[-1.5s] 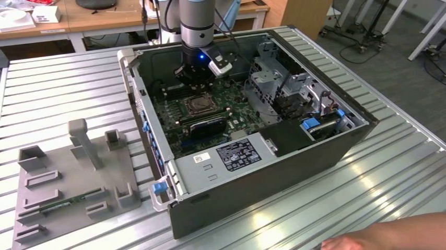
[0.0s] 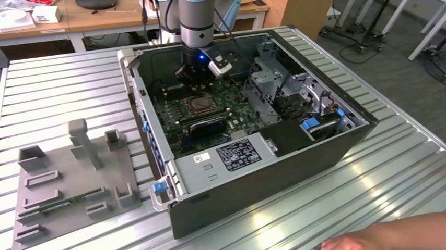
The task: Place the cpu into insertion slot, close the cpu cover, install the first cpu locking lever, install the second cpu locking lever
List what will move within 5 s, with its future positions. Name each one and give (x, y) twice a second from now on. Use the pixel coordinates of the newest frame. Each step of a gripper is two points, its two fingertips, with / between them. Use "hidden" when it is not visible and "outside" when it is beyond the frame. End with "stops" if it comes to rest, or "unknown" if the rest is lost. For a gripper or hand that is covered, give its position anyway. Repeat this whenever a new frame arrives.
gripper: (199, 96)/(199, 96) (199, 96)/(199, 96) (199, 97)/(199, 97) (199, 95)/(199, 95) (199, 92)/(199, 92) (199, 88)/(199, 88) (200, 85)/(199, 85) (200, 85)/(199, 85) (199, 84)/(199, 84) stops

